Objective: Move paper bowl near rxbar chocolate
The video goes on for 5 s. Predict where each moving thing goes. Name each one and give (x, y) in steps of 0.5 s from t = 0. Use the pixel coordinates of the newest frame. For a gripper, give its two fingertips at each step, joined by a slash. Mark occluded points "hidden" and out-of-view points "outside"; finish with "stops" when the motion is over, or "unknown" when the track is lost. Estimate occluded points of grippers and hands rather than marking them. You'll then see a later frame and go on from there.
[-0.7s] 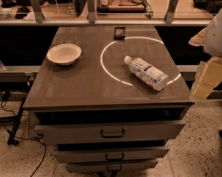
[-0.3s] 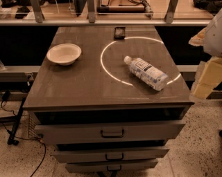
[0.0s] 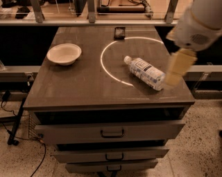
white paper bowl: (64, 54) (64, 54) (64, 54) (64, 54) (64, 54) (64, 54) (64, 54) (66, 54) (68, 54) (70, 53) (78, 42)
robot gripper with yellow fingers: (168, 88)/(165, 81) (123, 76)/(123, 70) (101, 71)/(102, 65) (88, 66)/(90, 61) (71, 57)/(74, 53) (62, 59)/(67, 56) (65, 57)/(70, 57) (69, 54)/(73, 55) (72, 52)/(76, 53) (75, 50)/(78, 51) (84, 40)/(87, 41)

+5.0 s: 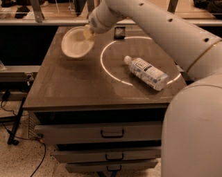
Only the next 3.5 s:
white paper bowl: (78, 42) (95, 20) (109, 14) (121, 17) (133, 19) (135, 28) (136, 32) (137, 34)
robot gripper with yellow fingers: (84, 40)/(87, 41) (104, 20)/(106, 21) (117, 15)/(120, 16) (128, 18)/(131, 20) (139, 21)/(142, 23) (142, 30)/(144, 32) (143, 34)/(145, 36) (144, 35)/(146, 37)

